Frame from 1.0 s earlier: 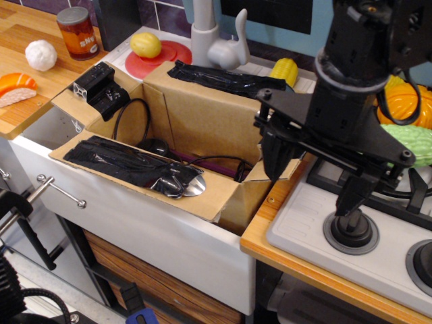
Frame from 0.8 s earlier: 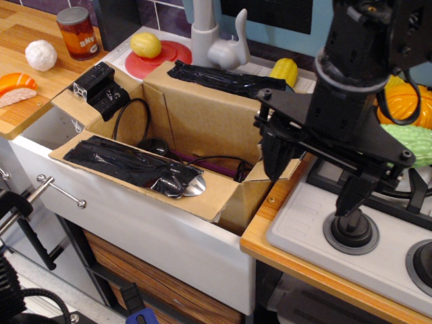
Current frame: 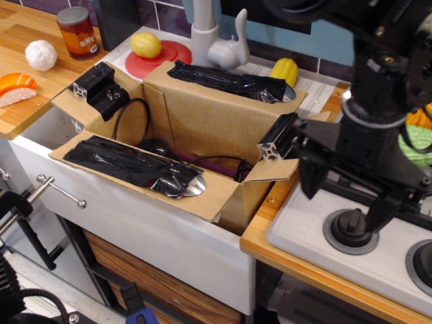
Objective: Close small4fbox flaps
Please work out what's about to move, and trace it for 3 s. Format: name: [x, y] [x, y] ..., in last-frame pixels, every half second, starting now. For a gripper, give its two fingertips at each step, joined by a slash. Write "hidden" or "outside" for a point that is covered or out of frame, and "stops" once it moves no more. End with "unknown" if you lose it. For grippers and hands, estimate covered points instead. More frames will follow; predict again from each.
small cardboard flap with black metal bar: [286, 146] [286, 147] [285, 147] [267, 134] [251, 134] [246, 138] [242, 141]
black robot gripper: [310, 198]/[369, 232] [308, 193]/[361, 223] [307, 195]/[355, 227] [262, 170]/[309, 204] [232, 146]/[275, 183] [225, 148]/[265, 182] [218, 151]/[254, 180]

